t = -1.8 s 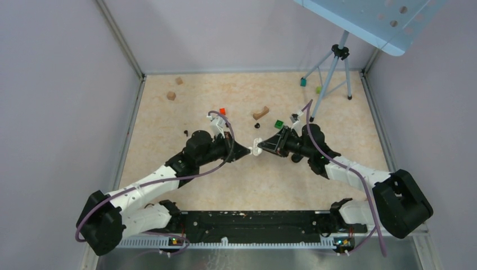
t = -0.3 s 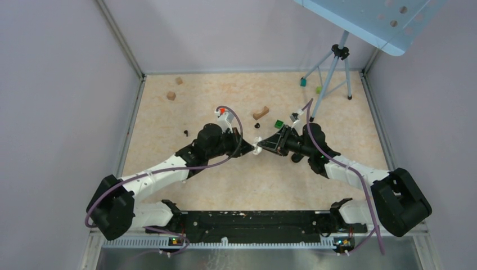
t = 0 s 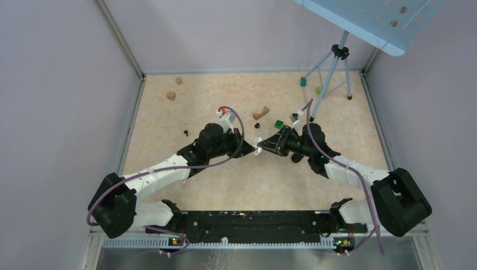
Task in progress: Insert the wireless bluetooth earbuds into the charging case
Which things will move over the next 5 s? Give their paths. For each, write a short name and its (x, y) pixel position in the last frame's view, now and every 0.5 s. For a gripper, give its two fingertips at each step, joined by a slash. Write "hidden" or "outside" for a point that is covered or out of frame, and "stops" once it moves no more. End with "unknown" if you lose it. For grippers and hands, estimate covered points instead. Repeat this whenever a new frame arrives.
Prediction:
robot's left gripper: (254, 149)/(254, 149) (256, 149)/(256, 149) (256, 150)/(256, 150) (256, 151)/(256, 151) (254, 152)/(258, 152) (249, 151)/(257, 151) (223, 143)/(231, 142) (181, 176)/(189, 170) (176, 183)/(182, 177) (189, 179)/(193, 174) (182, 176)/(188, 169)

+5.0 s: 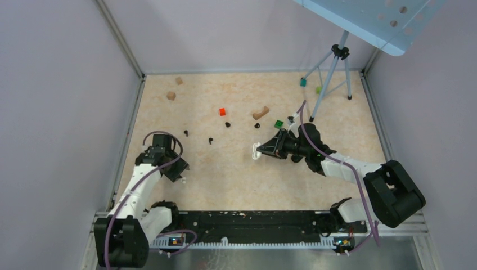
white earbud: (184, 180) (184, 180) (200, 174) (202, 171) (203, 170) (204, 170) (204, 170) (206, 170) (208, 170) stops
robot's left gripper: (181, 176)/(187, 169) (183, 182)/(189, 175) (200, 175)/(207, 170) (195, 166)/(203, 159) (191, 171)/(197, 166) (195, 175)/(200, 171) (196, 173)/(200, 169) (200, 171)/(204, 169) (204, 172)/(208, 170) (208, 172)/(210, 171) (210, 172)/(210, 172)

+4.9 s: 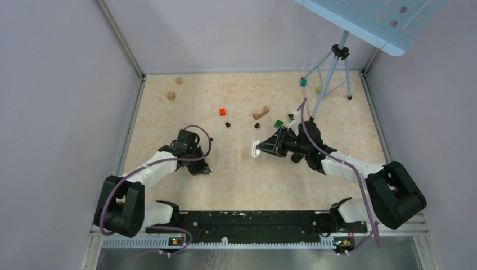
white charging case: (256, 148) (252, 152) (248, 154) (248, 161) (248, 168) (248, 170) stops
white earbud: (210, 171) (220, 157) (227, 148) (233, 152) (238, 157) (242, 162) (244, 165) (243, 166) (244, 168) stops
robot's left gripper: (210, 172)/(210, 172) (219, 157)/(219, 157) (226, 150)/(226, 150) (233, 147)/(233, 147) (238, 156)/(238, 156) (241, 164)/(241, 164) (242, 165)/(242, 165) (240, 166)/(240, 166) (241, 168)/(241, 168) (242, 168)/(242, 170) (243, 164)/(241, 168)
robot's right gripper: (257, 147)/(258, 148) (256, 149)/(257, 150) (250, 153)/(251, 153) (250, 161)/(251, 162) (250, 166)/(251, 167) (250, 166)/(251, 167) (248, 168)/(249, 169) stops

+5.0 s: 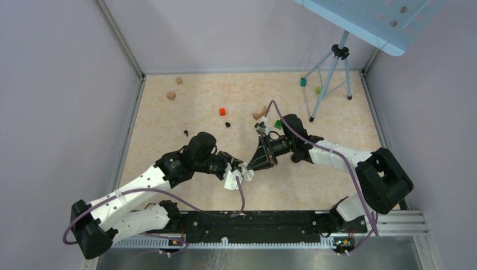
white charging case: (247, 172) (248, 167) (247, 159) (250, 164) (251, 166) (252, 167) (249, 170) (246, 172) stops
robot's left gripper: (243, 163)/(241, 168) (235, 152)/(235, 166) (216, 140)/(234, 155) (208, 141)/(229, 148) (207, 141)/(228, 148) (207, 144)/(228, 149) (205, 142)/(226, 147) (204, 142)/(225, 147) (211, 142)/(232, 147) stops
robot's right gripper: (247, 169)/(248, 170) (249, 168)/(250, 169) (245, 155)/(247, 156) (252, 163)/(254, 164) (254, 165)/(255, 166) (254, 165)/(255, 166) (246, 170)/(248, 170) (263, 144)/(271, 145) (302, 158)/(311, 163) (296, 155)/(304, 160) (290, 147)/(301, 153)

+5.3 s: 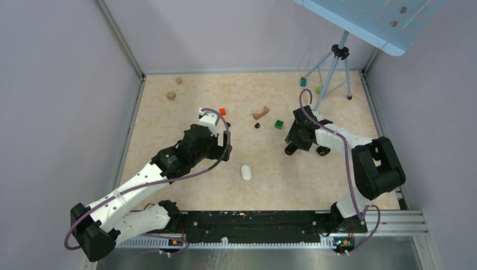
black charging case: (291, 149) (292, 151) (286, 153) (266, 153) (253, 155) (251, 157) (249, 157) (248, 158) (247, 159) (247, 156) (247, 151)
robot's left gripper: (210, 143)/(231, 148) (213, 146)/(233, 151) (213, 150)/(232, 149) (235, 157)/(247, 151) (239, 157)/(248, 150) (239, 153)/(246, 147) (241, 157)/(248, 152) (242, 157)/(247, 153) (245, 156)/(247, 154) (243, 150)/(245, 149) (246, 146)/(247, 146)
robot's right gripper: (288, 142)/(298, 147) (290, 147)/(298, 150) (286, 151)/(291, 152) (255, 153)/(260, 152) (249, 155)/(254, 154) (247, 158)/(251, 156) (245, 158)/(250, 156) (244, 160)/(248, 158) (242, 160)/(250, 157) (253, 144)/(264, 142) (251, 149)/(255, 150)

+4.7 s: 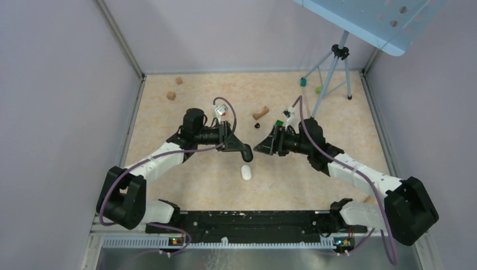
black charging case: (247, 153) (248, 149) (249, 148) (247, 147) (247, 147) (247, 148) (248, 150) (250, 142) (256, 145) stops
robot's left gripper: (245, 148)/(247, 148) (247, 144)/(248, 144) (247, 143)/(248, 142) (246, 142)/(246, 142) (246, 142)/(246, 142) (246, 143)/(246, 143) (245, 145)/(246, 145) (242, 138)/(248, 139) (243, 146)/(256, 143) (243, 146)/(255, 142) (249, 148)/(258, 144)
robot's right gripper: (255, 148)/(262, 148) (249, 147)/(251, 148) (251, 147)/(251, 147) (252, 145)/(251, 147) (252, 145)/(250, 147) (249, 146)/(249, 147) (249, 148)/(249, 148) (252, 140)/(252, 140) (261, 143)/(261, 143) (263, 147)/(263, 147) (264, 147)/(264, 147)

